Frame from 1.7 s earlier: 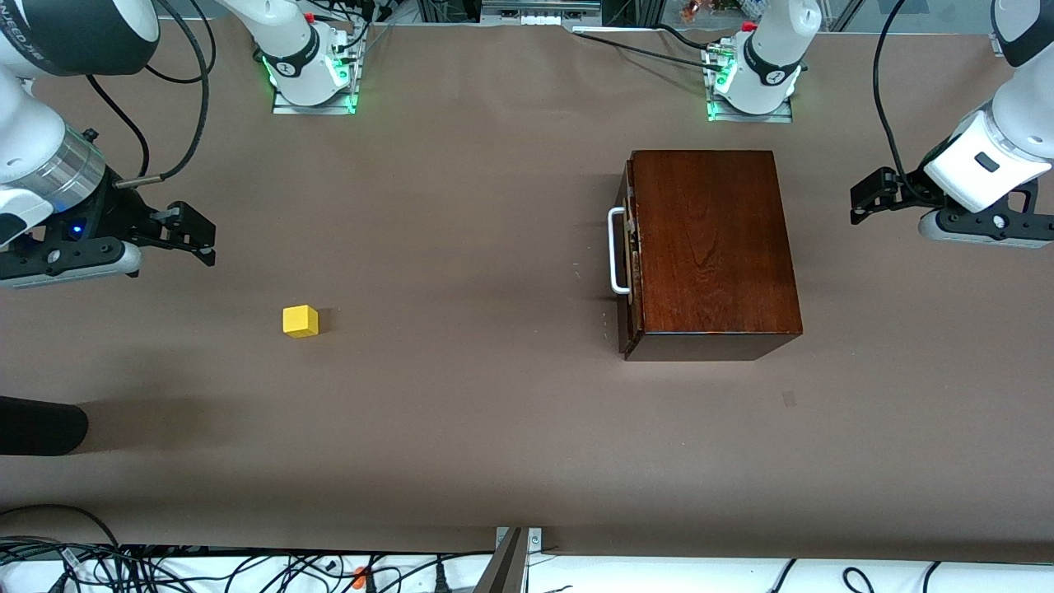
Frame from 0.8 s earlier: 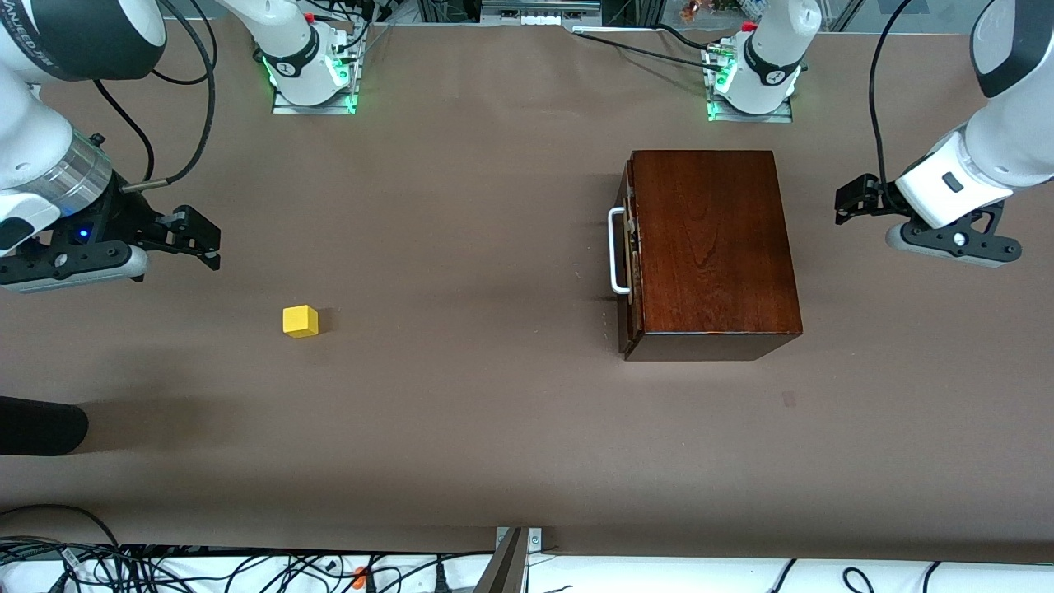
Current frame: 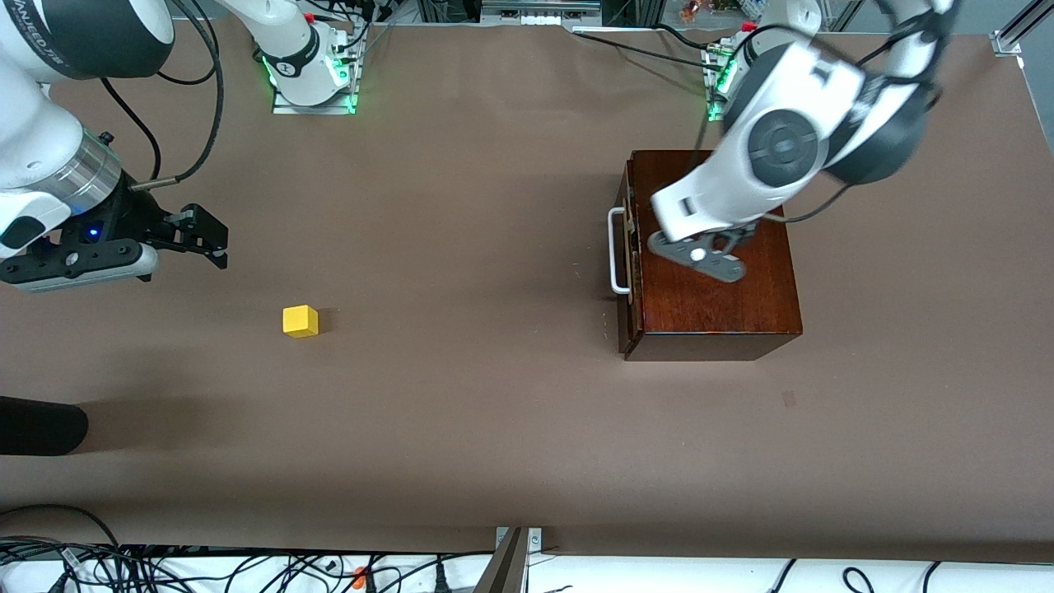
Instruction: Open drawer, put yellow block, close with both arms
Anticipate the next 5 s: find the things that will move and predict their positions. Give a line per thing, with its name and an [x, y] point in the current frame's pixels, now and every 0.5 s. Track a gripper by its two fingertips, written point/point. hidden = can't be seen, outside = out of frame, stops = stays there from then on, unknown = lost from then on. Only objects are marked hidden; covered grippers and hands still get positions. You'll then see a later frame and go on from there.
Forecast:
wooden drawer with white handle: [683, 252] [683, 252] [683, 252] [683, 252] [677, 252] [660, 252] [647, 252] [638, 252] [627, 252] stops
robot's left gripper: [664, 213]/[715, 234] [579, 230]/[628, 240] [569, 241]/[614, 249] [574, 248]/[617, 254] [567, 251]/[611, 254] [546, 254]/[590, 255] [531, 252]/[576, 254] [526, 254]/[570, 256] [509, 254]/[554, 256] [511, 246]/[557, 247] [557, 234]/[611, 225]
robot's right gripper: [152, 275]/[221, 264] [151, 275]/[221, 264] [155, 277]/[225, 265] [156, 277]/[225, 265] [157, 277]/[226, 265] [157, 277]/[226, 265] [157, 277]/[226, 265] [154, 278]/[222, 267] [166, 283]/[230, 273] [191, 300]/[247, 286] [222, 305]/[273, 292]

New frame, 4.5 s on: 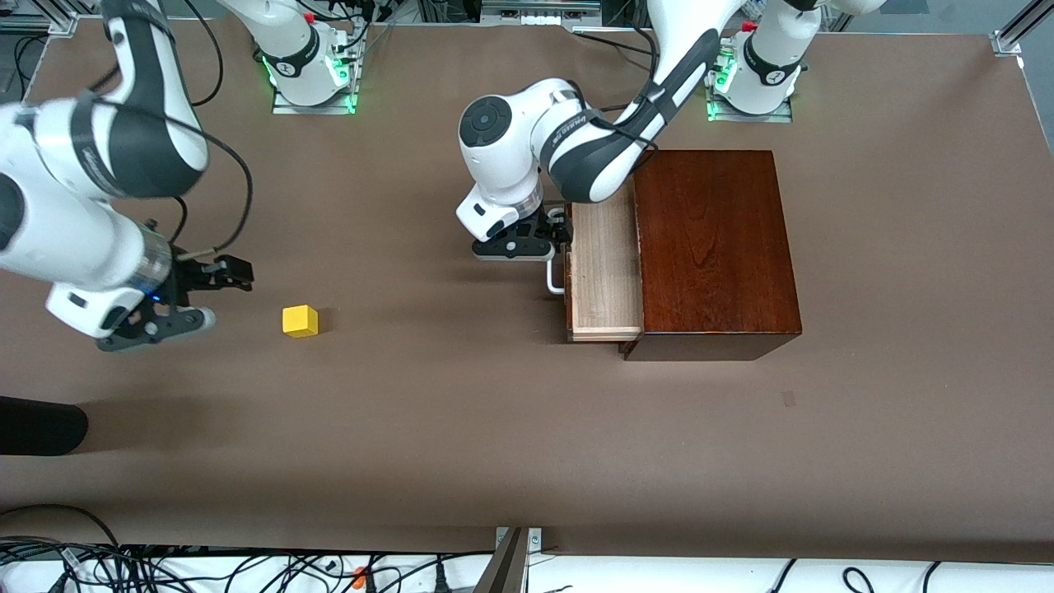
yellow block: [300, 321] [300, 321] [300, 321] [300, 321] [300, 321] [302, 321] [337, 313] [422, 286] [539, 240] [585, 222] [594, 227]
robot's left gripper: [511, 247]/[557, 247] [556, 234]/[610, 226] [698, 222]/[764, 211] [815, 234]/[884, 239] [853, 214]/[923, 219] stops
robot's right gripper: [190, 299]/[247, 286] [222, 305]/[273, 292] [250, 314]/[297, 302] [269, 322]/[312, 311] [273, 321]/[312, 312] [285, 321]/[312, 315] [298, 333]/[323, 322] [416, 306]/[439, 284] [528, 260]/[542, 235] [581, 228]/[589, 204] [587, 236]/[591, 214]

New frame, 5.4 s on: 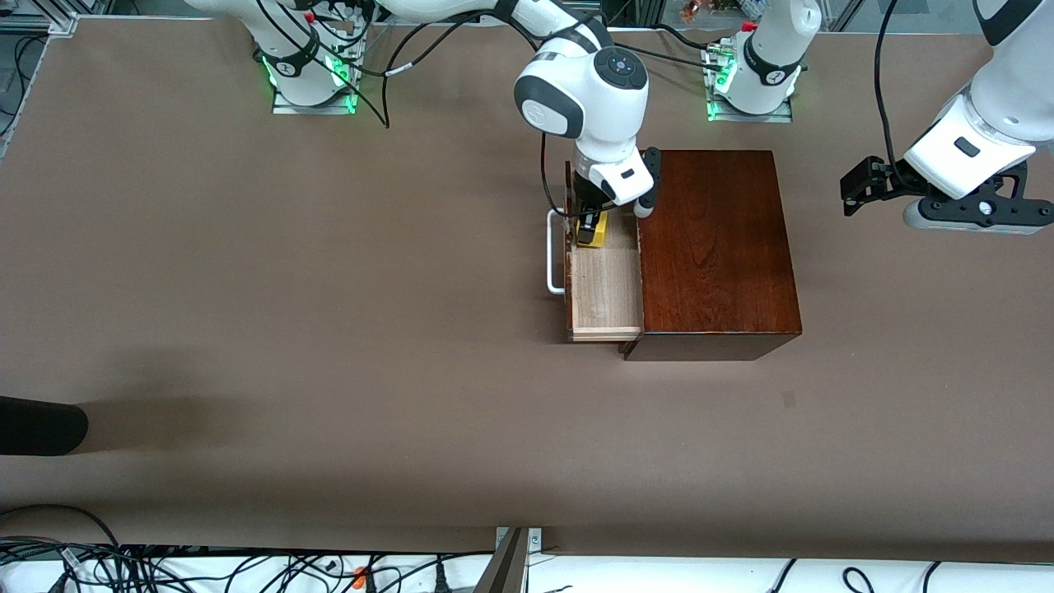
yellow block: [591, 231] [590, 238] [590, 242] [590, 242] [590, 242] [590, 242] [590, 242] [590, 242] [590, 242] [596, 242] [617, 241]
wooden drawer with white handle: [621, 252] [621, 252] [621, 252] [621, 252] [621, 252] [621, 252] [621, 252] [621, 252] [621, 252] [626, 252] [648, 252]
robot's left gripper: [849, 209]/[918, 214] [848, 209]/[918, 214] [848, 209]/[917, 213] [845, 208]/[913, 213] [758, 189]/[820, 205] [651, 204]/[704, 232] [554, 200]/[591, 238] [538, 221]/[549, 268] [528, 226]/[527, 272] [538, 227]/[535, 272] [566, 228]/[564, 273]
robot's right gripper: [584, 241]/[589, 219] [581, 257]/[587, 227] [557, 266]/[574, 225] [381, 285]/[433, 240] [239, 240]/[306, 207] [162, 206]/[228, 181] [127, 203]/[191, 184] [99, 205]/[164, 189] [118, 202]/[185, 189] [108, 198]/[177, 186] [105, 203]/[174, 192]

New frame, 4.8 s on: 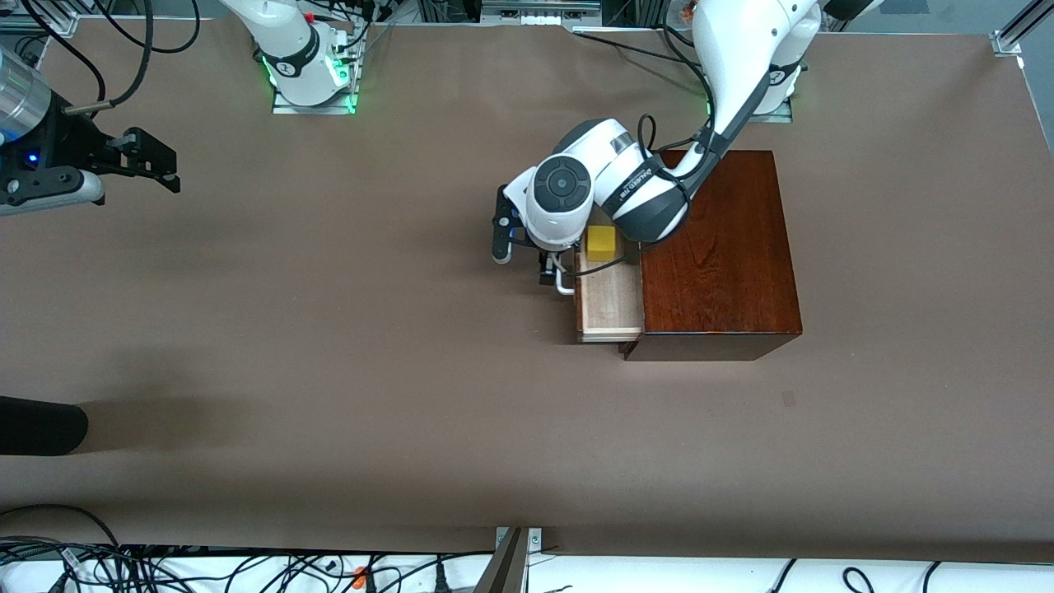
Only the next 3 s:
yellow block: [601, 242] [624, 241] hidden hidden hidden hidden hidden
wooden drawer with white handle: [631, 252] [666, 252] [683, 252] stops
robot's left gripper: [550, 227]/[546, 272] [592, 230]/[592, 277] [613, 233]/[614, 280] [619, 234]/[621, 282] [627, 235]/[628, 283] [615, 223]/[622, 272] [675, 191]/[714, 236]

